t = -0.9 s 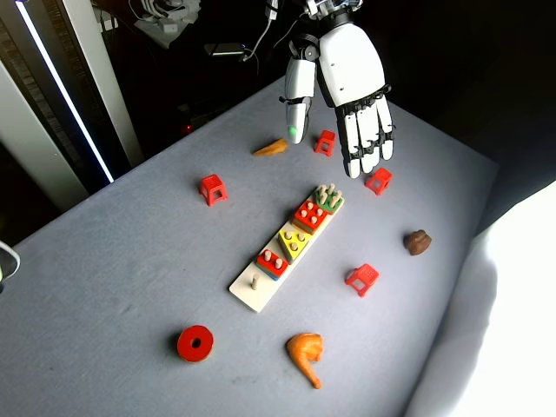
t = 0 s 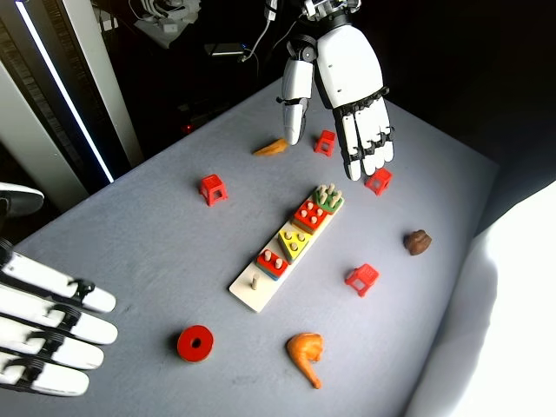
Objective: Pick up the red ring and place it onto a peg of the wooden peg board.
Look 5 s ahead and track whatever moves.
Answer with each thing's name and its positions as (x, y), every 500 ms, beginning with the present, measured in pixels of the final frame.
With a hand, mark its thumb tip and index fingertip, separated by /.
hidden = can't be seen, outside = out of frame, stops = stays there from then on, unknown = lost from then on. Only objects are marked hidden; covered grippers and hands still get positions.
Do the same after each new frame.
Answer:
left robot hand: (41, 200)/(113, 303) (102, 296)/(154, 350) (148, 339)/(192, 368) (174, 338)/(219, 356) (179, 336)/(218, 351) (182, 333)/(221, 348) (200, 312)/(239, 326) (221, 288)/(262, 300) (242, 263)/(284, 274) (242, 266)/(283, 277) (241, 270)/(282, 279)

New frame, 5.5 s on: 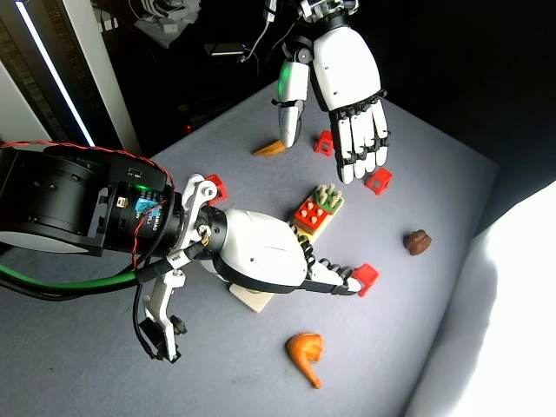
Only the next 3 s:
left robot hand: (241, 273)/(281, 282) (241, 266)/(285, 283) (242, 260)/(289, 284) (242, 254)/(293, 285) (169, 253)/(234, 304) (96, 252)/(175, 324) (39, 240)/(91, 345)

